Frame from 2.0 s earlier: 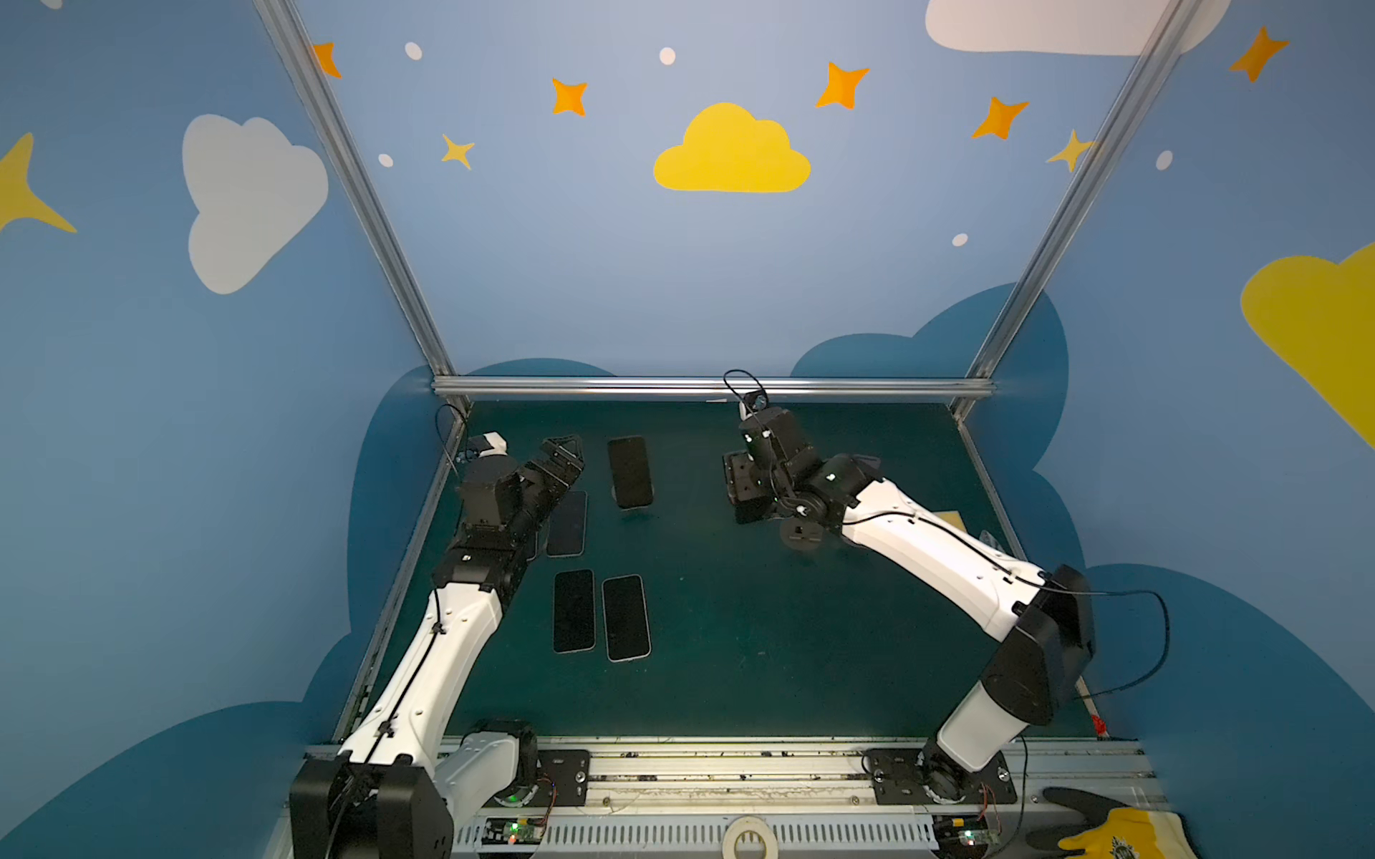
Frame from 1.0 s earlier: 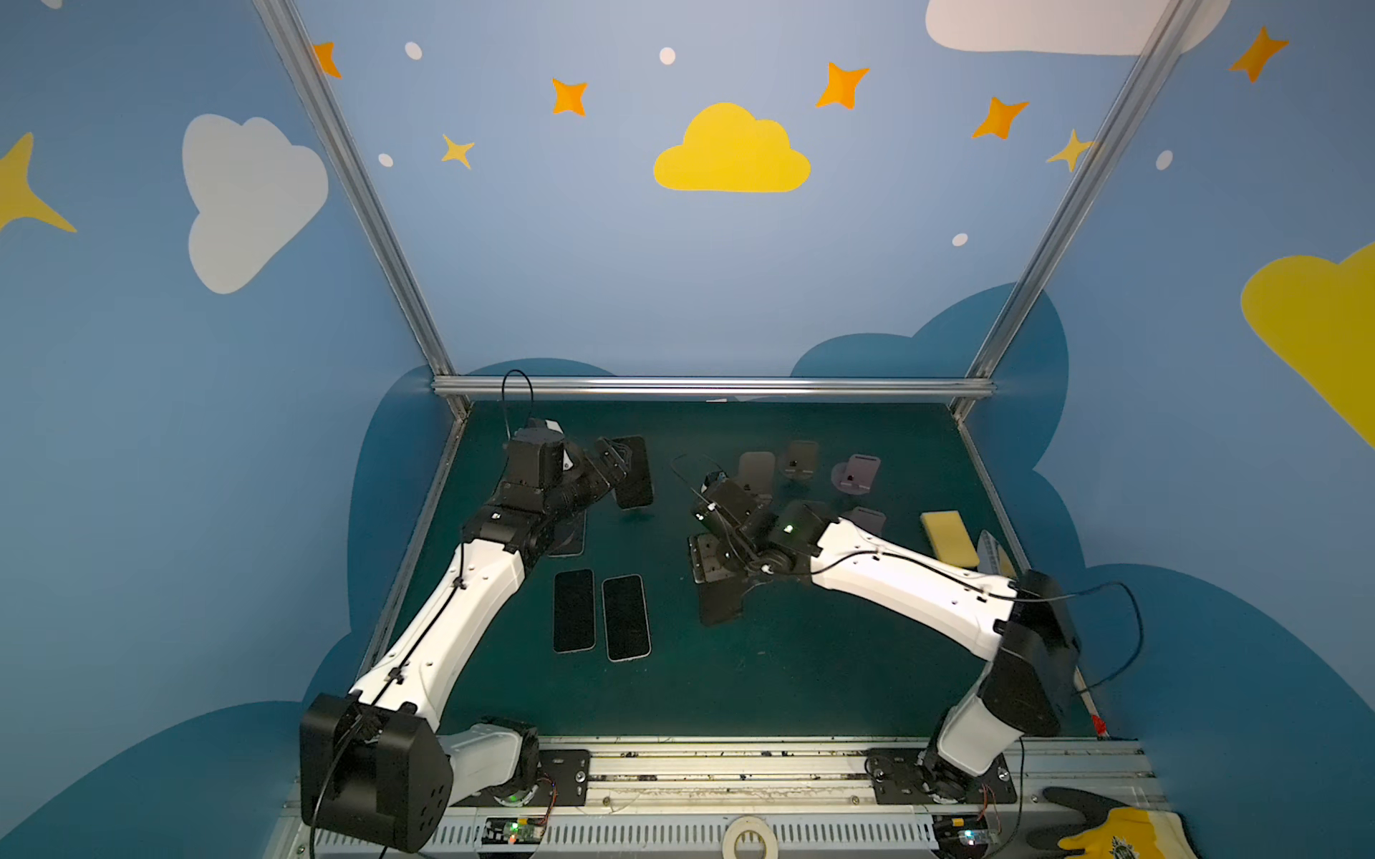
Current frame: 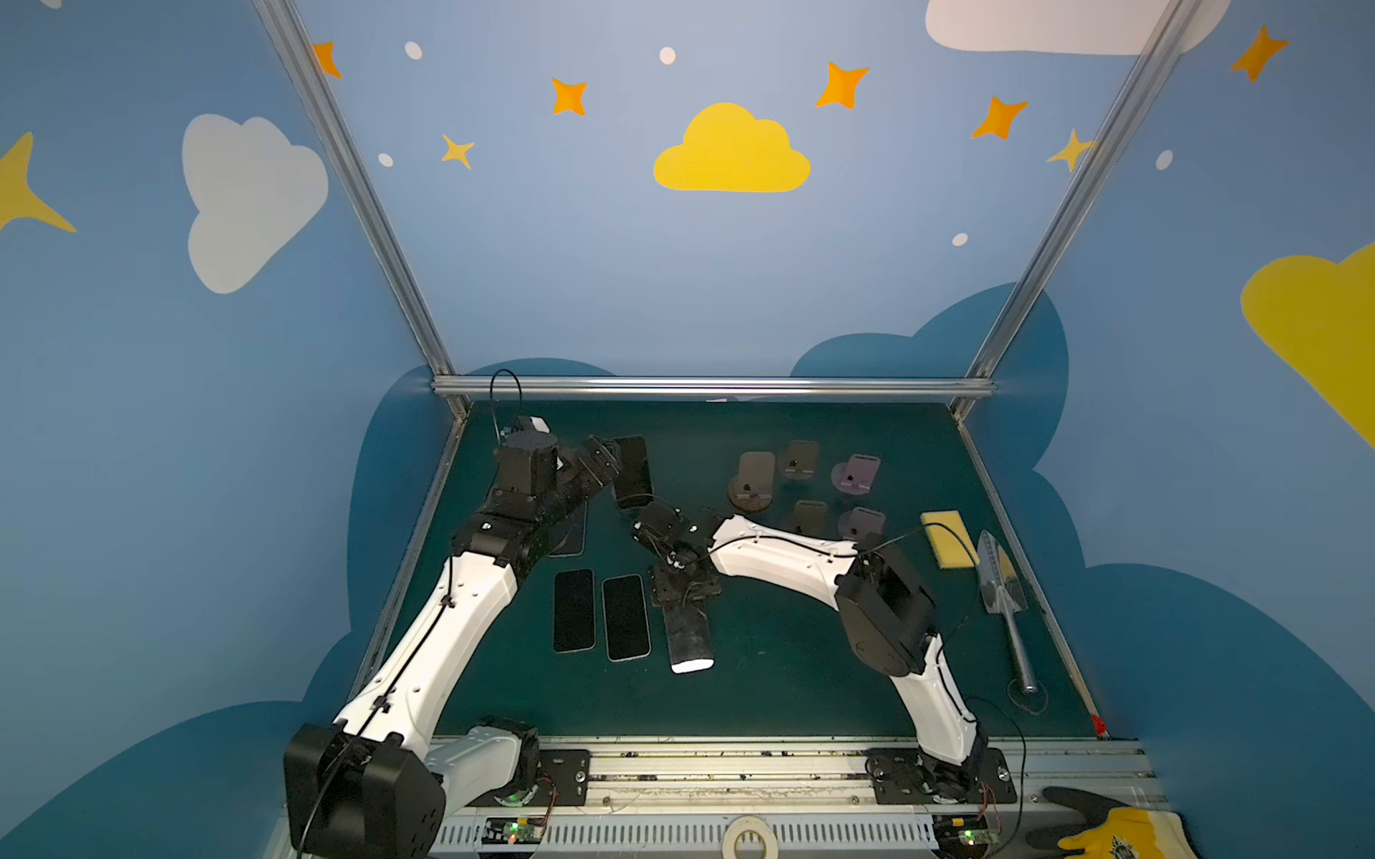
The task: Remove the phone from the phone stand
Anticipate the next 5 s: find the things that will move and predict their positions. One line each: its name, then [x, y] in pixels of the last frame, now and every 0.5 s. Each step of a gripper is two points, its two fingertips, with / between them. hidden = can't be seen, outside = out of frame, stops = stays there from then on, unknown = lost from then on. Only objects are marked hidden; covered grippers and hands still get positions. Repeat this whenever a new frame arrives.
left gripper: [604, 445]/[621, 466] [604, 445]/[621, 466] [605, 445]/[623, 466] [608, 445]/[625, 468] [610, 445]/[627, 468] [610, 445]/[627, 468] [602, 445]/[617, 468] [593, 444]/[609, 468] [584, 443]/[601, 468] [574, 441]/[593, 466] [570, 442]/[589, 466]
right gripper: [655, 573]/[657, 603] [650, 572]/[652, 600] [647, 571]/[649, 599] [647, 571]/[649, 599] [645, 571]/[647, 599] [640, 565]/[642, 599] [645, 539]/[647, 578] [642, 524]/[645, 563] [639, 510]/[643, 548] [611, 466]/[617, 504] [602, 447]/[610, 484]

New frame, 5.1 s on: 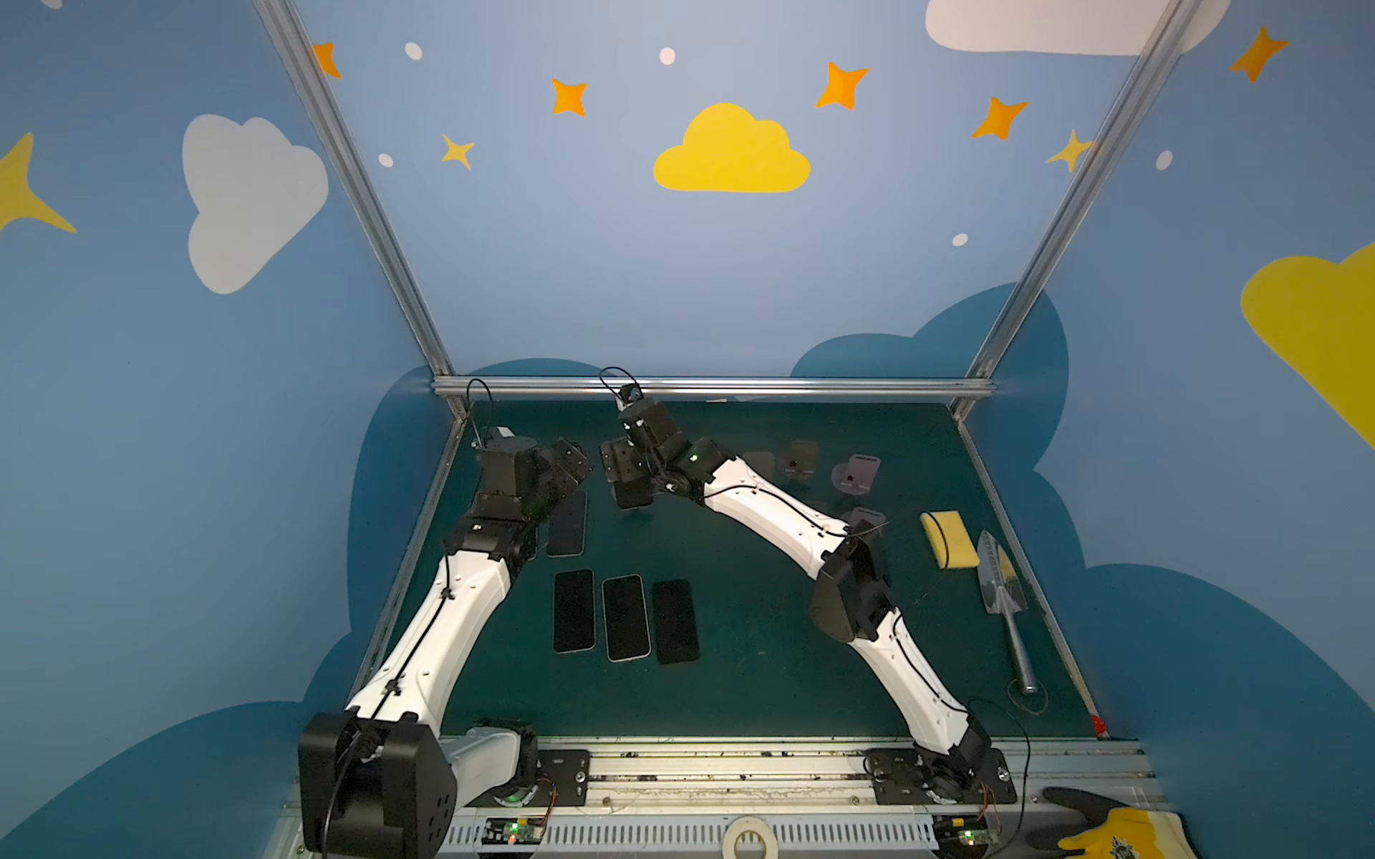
black phone: [629, 472] [629, 472] [630, 472] [632, 472] [634, 472] [634, 472] [634, 472] [620, 481] [567, 526] [520, 580] [515, 600]
left gripper: [569, 442]/[589, 466] [585, 439]/[600, 466] [631, 435]/[640, 469] [649, 437]/[654, 471] [660, 438]/[664, 472] [660, 438]/[662, 470] [655, 449]/[655, 470] [638, 458]/[638, 480] [585, 501]/[586, 525] [540, 548]/[543, 575] [537, 558]/[541, 588]
right gripper: [602, 445]/[610, 481] [694, 488]/[703, 526] [772, 529]/[783, 572] [790, 530]/[802, 574] [801, 530]/[814, 575] [799, 530]/[810, 573] [799, 530]/[810, 573] [801, 530]/[813, 574] [803, 531]/[816, 576] [809, 533]/[821, 578] [817, 534]/[826, 577]

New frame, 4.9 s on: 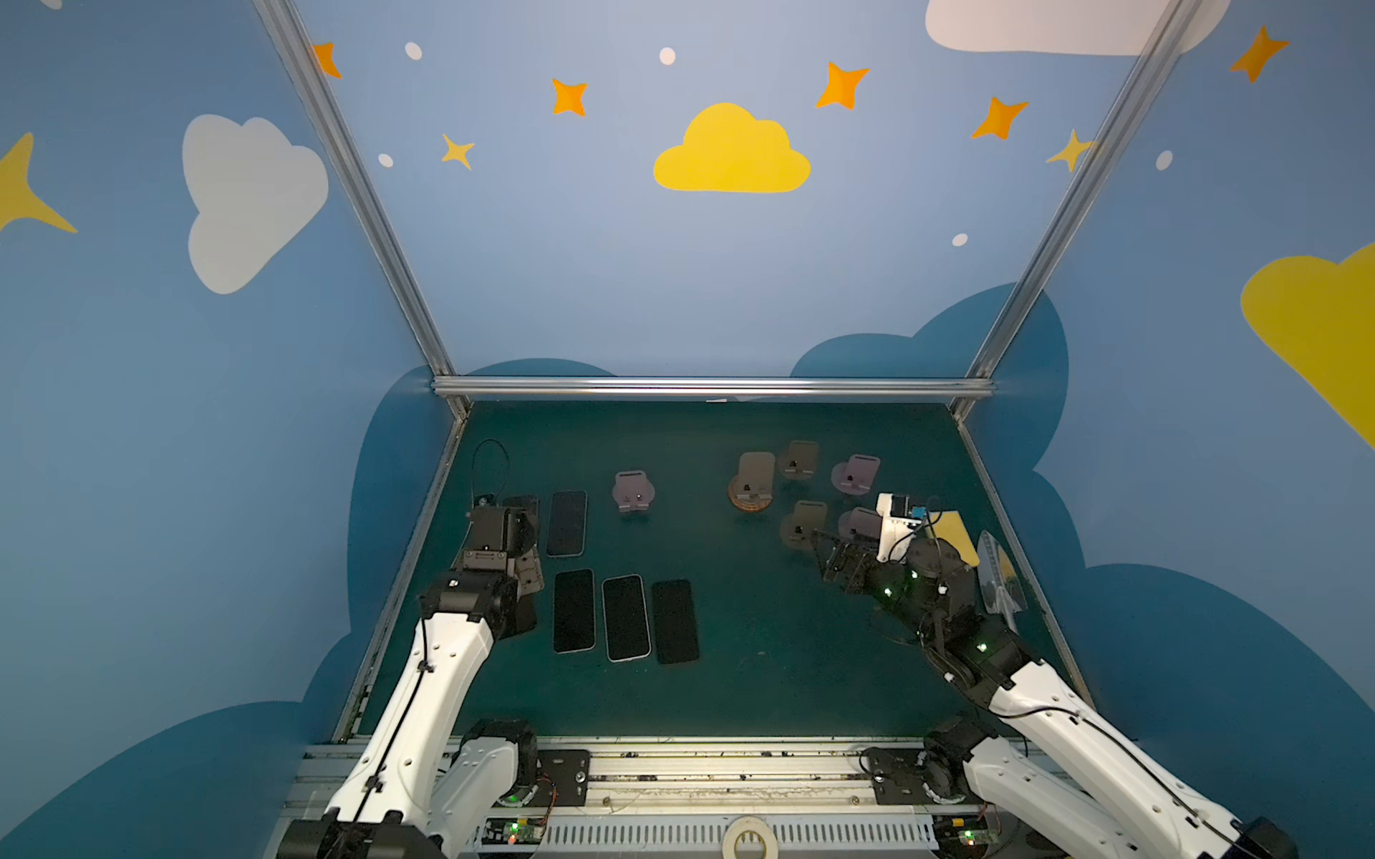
left gripper: [537, 558]/[541, 588] [539, 556]/[543, 586] [546, 557]/[547, 584] [554, 559]/[554, 584] [561, 560]/[561, 584] [561, 560]/[561, 584] [561, 556]/[564, 584] [562, 535]/[567, 569] [565, 474]/[573, 514] [559, 470]/[577, 509] [553, 468]/[574, 505]
right gripper: [816, 535]/[825, 578] [821, 533]/[829, 576] [821, 533]/[829, 576] [821, 533]/[829, 576] [821, 533]/[829, 576] [821, 533]/[829, 576] [822, 533]/[829, 576] [820, 533]/[827, 576] [807, 535]/[820, 577] [697, 524]/[708, 565] [610, 496]/[617, 533]

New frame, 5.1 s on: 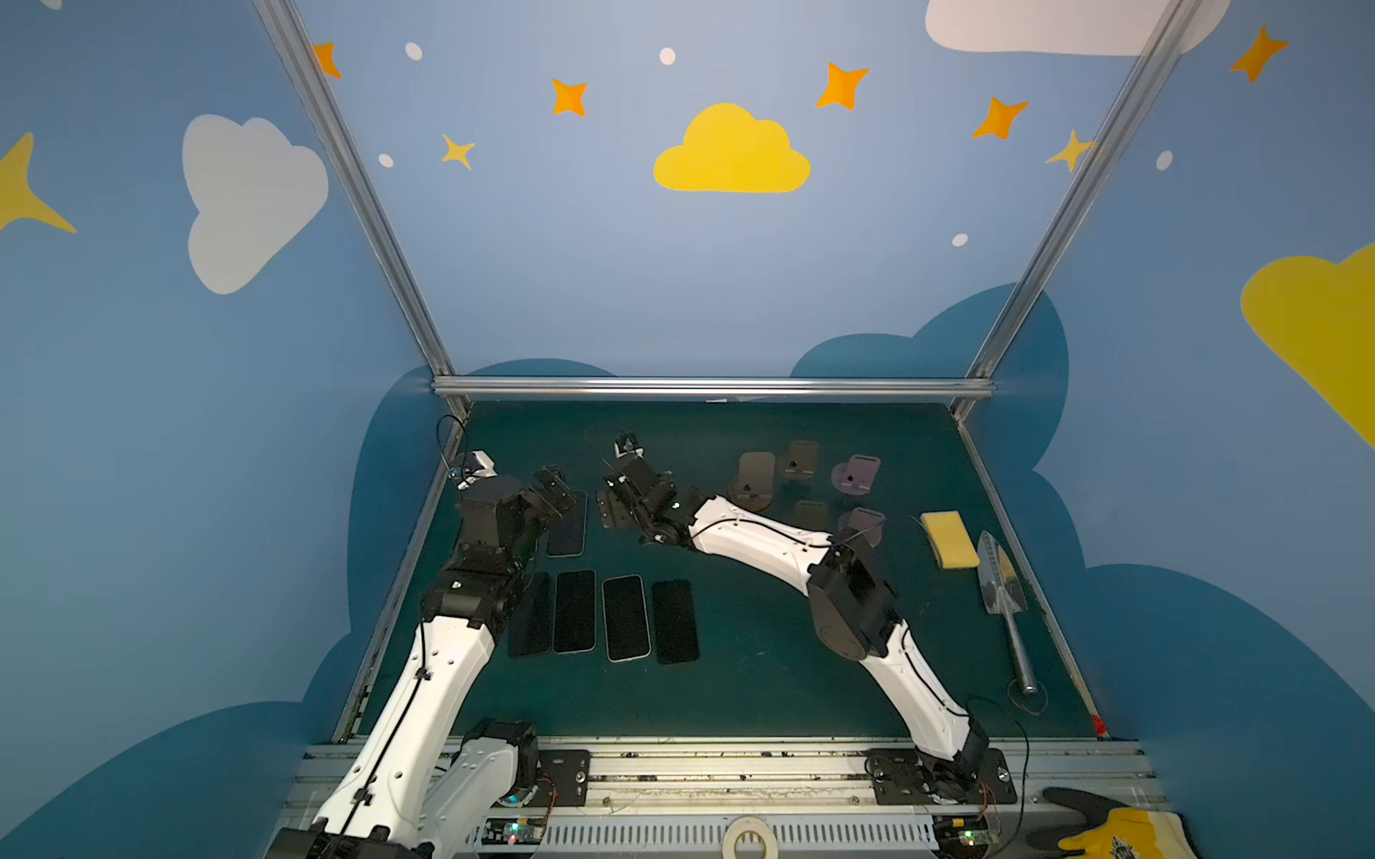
purple phone stand: hidden [634, 492] [641, 490] [675, 484] [687, 479] stops
left gripper: [552, 468]/[574, 505] [552, 468]/[576, 505] [553, 468]/[576, 505] [555, 468]/[578, 505] [561, 468]/[580, 505] [566, 463]/[581, 503] [567, 462]/[580, 503] [571, 537]/[578, 575] [578, 539]/[580, 573] [571, 522]/[571, 554] [571, 522]/[571, 554]
right gripper: [599, 492]/[606, 528] [604, 474]/[607, 505] [622, 478]/[626, 503] [653, 471]/[657, 496] [653, 464]/[657, 498] [712, 467]/[717, 507] [808, 505]/[814, 554] [853, 556]/[864, 590] [870, 580]/[879, 612] [879, 556]/[883, 591] [877, 526]/[877, 561]

